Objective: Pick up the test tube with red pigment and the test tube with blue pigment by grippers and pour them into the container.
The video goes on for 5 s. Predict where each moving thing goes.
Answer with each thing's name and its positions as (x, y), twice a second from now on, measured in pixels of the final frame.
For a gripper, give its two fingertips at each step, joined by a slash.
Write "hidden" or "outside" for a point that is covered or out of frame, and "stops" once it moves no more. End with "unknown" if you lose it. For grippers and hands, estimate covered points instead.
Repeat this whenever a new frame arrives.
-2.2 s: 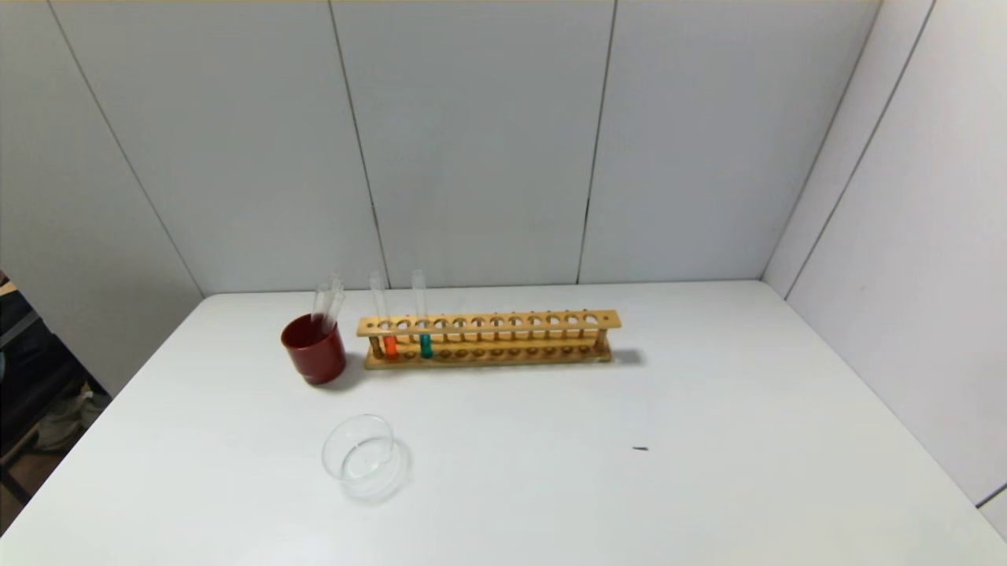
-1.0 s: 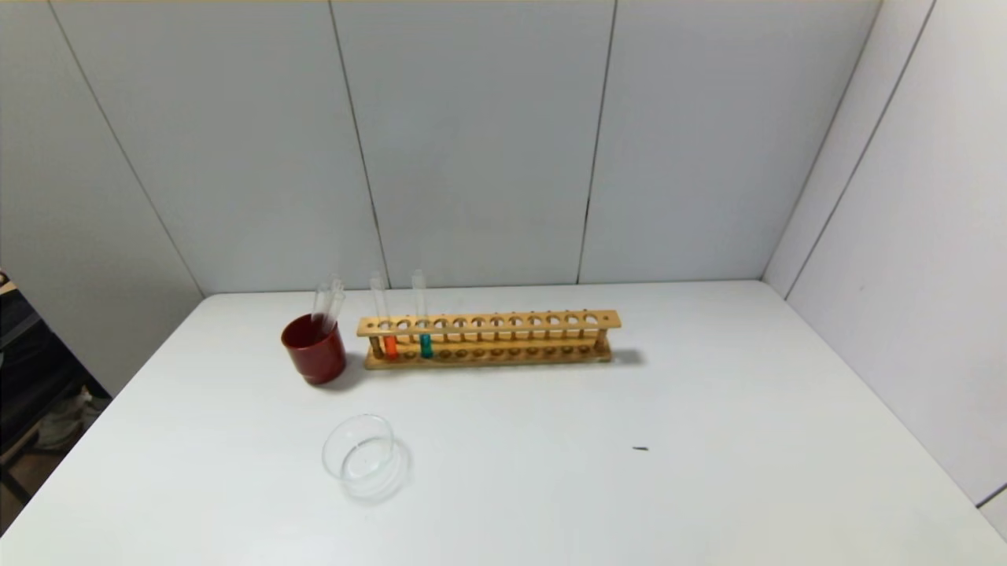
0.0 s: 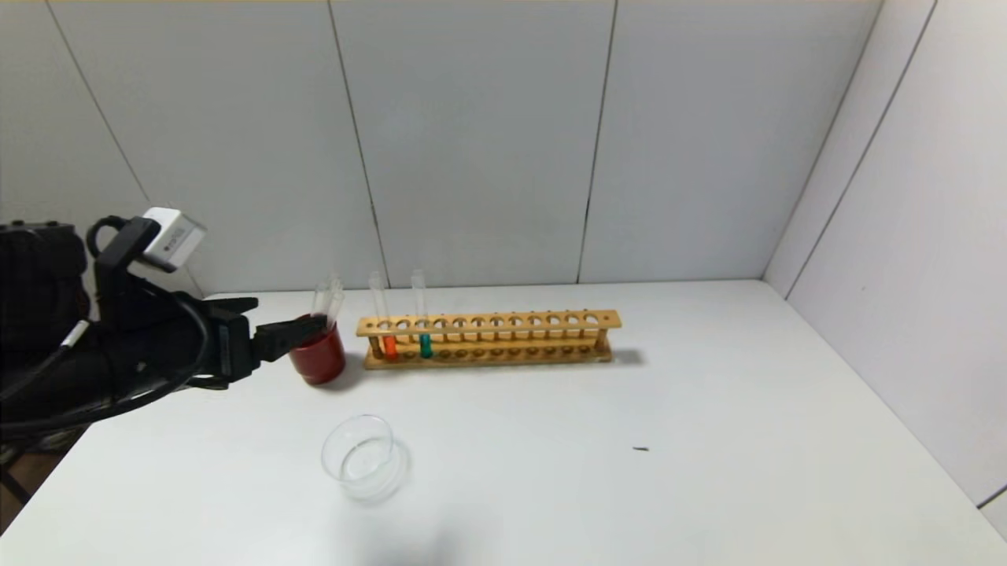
test tube with red pigment: (384, 314) (384, 314) (384, 314) (384, 314) (384, 314) (384, 314) (384, 314) (384, 313) (378, 281) (344, 274) (304, 283)
robot's left gripper: (260, 308)/(322, 323) (309, 314)/(365, 326) (339, 315)/(391, 325) (345, 299)/(398, 306) (353, 298)/(404, 305) (358, 295)/(408, 302) (373, 298)/(401, 302) (386, 297)/(394, 298) (376, 263)/(385, 264) (351, 213)/(361, 214) (313, 263)/(323, 269)

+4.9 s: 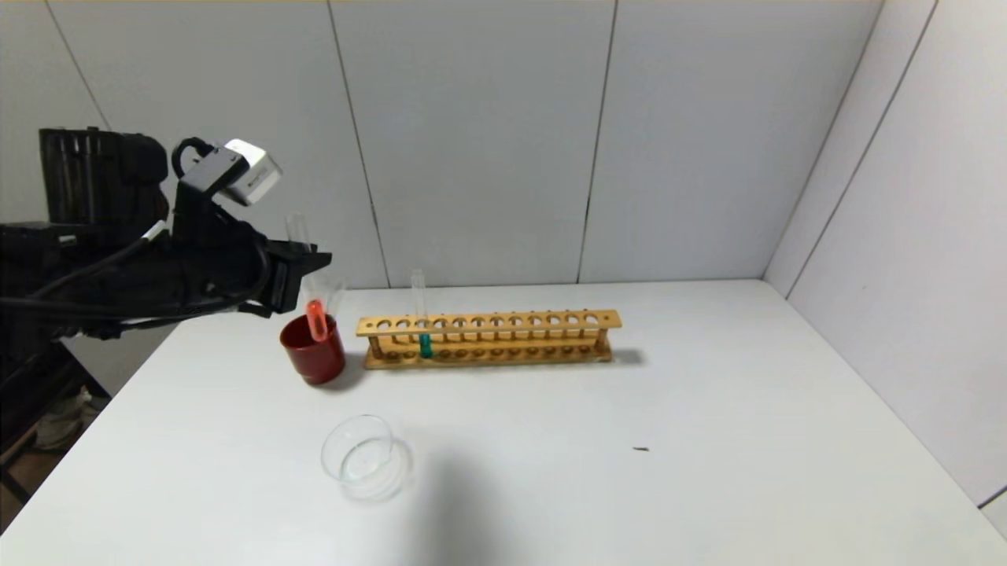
test tube with red pigment: (307, 278) (289, 317) (270, 335) (271, 349) (281, 361) (290, 373) (304, 374) (313, 376) (319, 379) stops
robot's left gripper: (316, 255)/(326, 261) (306, 300)/(312, 311) (301, 336)/(302, 350) (293, 357)/(290, 371) (312, 371)/(307, 383) (318, 380)/(312, 392) (327, 378)/(320, 389) (339, 386)/(332, 397) (340, 387)/(332, 397) (346, 398)/(337, 407) (344, 399)/(335, 408)

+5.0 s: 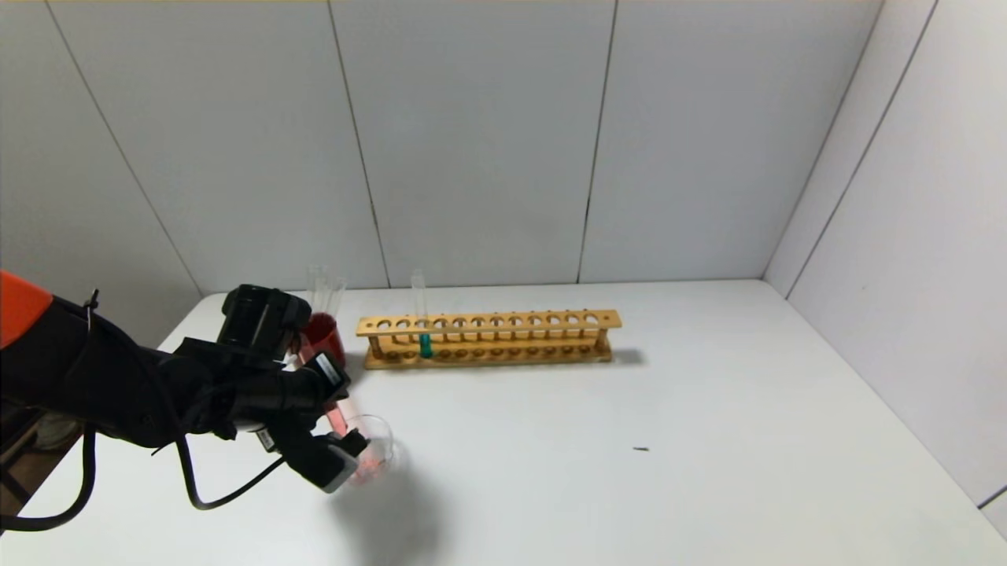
test tube with red pigment: (321, 387) (322, 382) (323, 373) (323, 366) (322, 365) (310, 358) (279, 338) (257, 308) (253, 261) (282, 282) (302, 299)
robot's left gripper: (344, 399)/(335, 408) (344, 398)/(335, 407) (347, 383)/(338, 391) (345, 381)/(336, 389) (344, 379)/(335, 387) (341, 379)/(331, 386) (303, 339)/(302, 353) (264, 282)/(275, 290) (258, 237)/(269, 241) (290, 260)/(299, 262) (303, 272)/(312, 275)

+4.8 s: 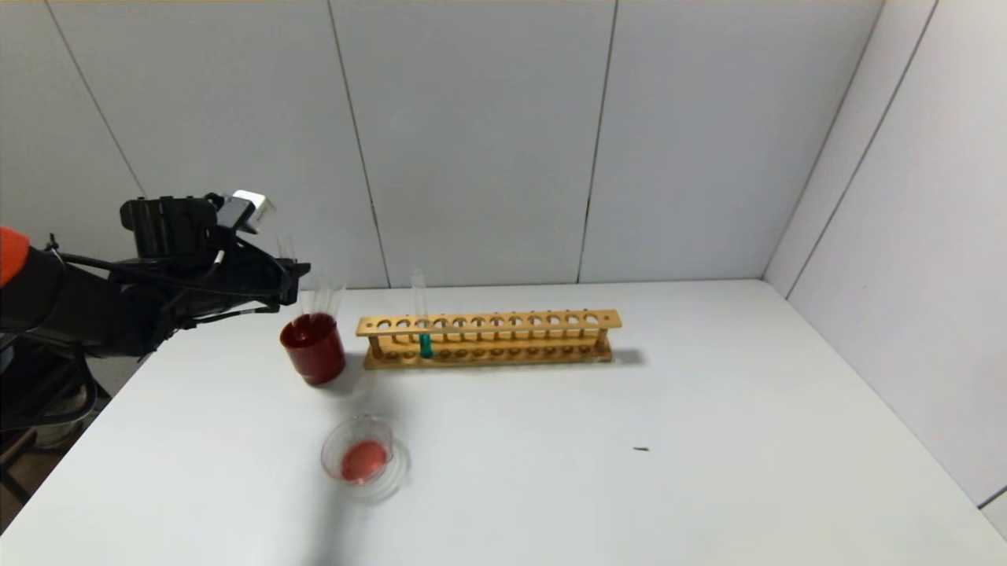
test tube with red pigment: (294, 291) (313, 310) (329, 321) (321, 322) stops
test tube with blue pigment: (422, 314) (422, 314) (422, 314) (422, 314) (422, 314) (422, 314) (422, 314) (422, 314) (421, 305) (413, 271) (381, 217)
robot's left gripper: (299, 266)/(308, 269) (302, 277)/(317, 280) (282, 265)/(331, 277) (268, 248)/(325, 261) (305, 229)/(362, 248) (364, 254)/(419, 274) (389, 270)/(441, 286) (414, 284)/(439, 292) (425, 284)/(433, 287) (416, 244)/(424, 246) (385, 186)/(394, 189)

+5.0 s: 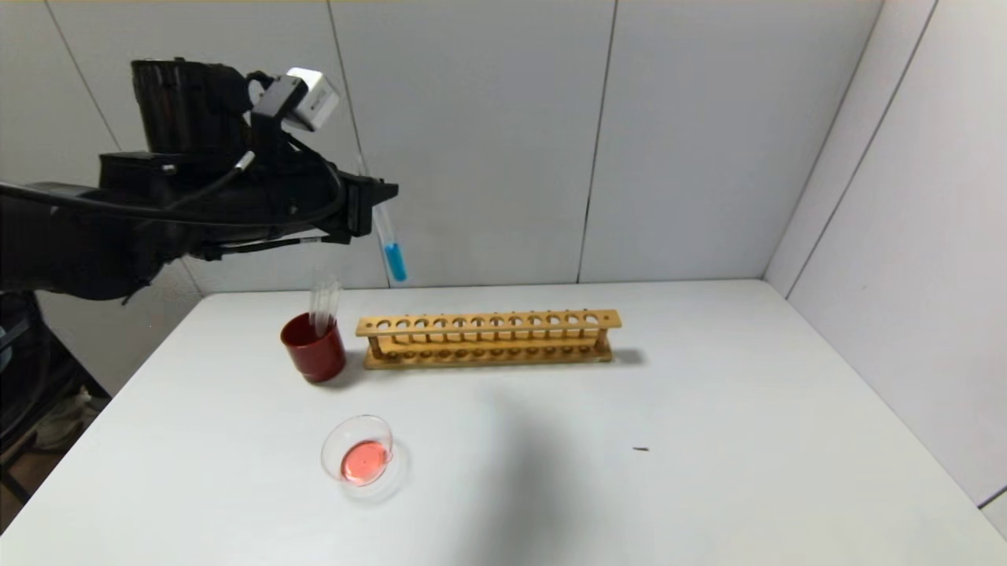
test tube with blue pigment: (381, 217) (295, 324) (280, 347) (271, 363) (286, 379) (292, 382) (298, 384) (304, 385) (308, 385) stops
robot's left gripper: (385, 186)/(394, 189) (310, 302)/(318, 313) (305, 338)/(306, 351) (296, 361)/(294, 374) (316, 380)/(312, 392) (315, 390)/(309, 402) (319, 394)/(312, 404) (324, 398)/(317, 408) stops

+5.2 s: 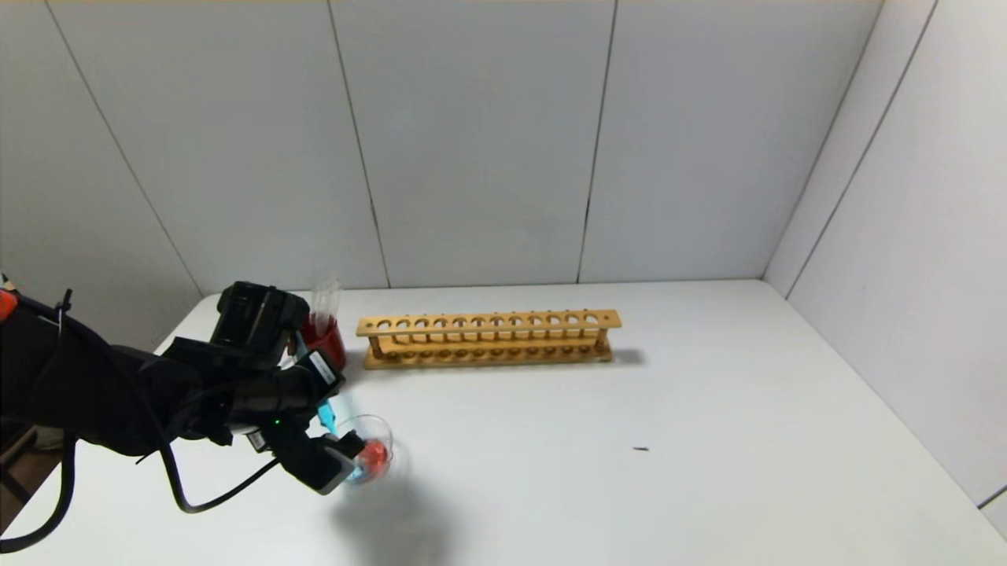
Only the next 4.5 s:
test tube with blue pigment: (315, 382) (321, 378) (321, 375) (320, 374) (317, 370) (314, 363) (310, 359) (304, 357) (299, 356) (275, 370)
robot's left gripper: (334, 396)/(325, 404) (343, 394)/(334, 402) (343, 395)/(334, 403) (342, 395)/(332, 403) (339, 394)/(329, 401) (337, 380)/(327, 386) (336, 379)/(326, 385) (329, 383)/(319, 390) (326, 375)/(318, 384) (318, 373)/(314, 386)

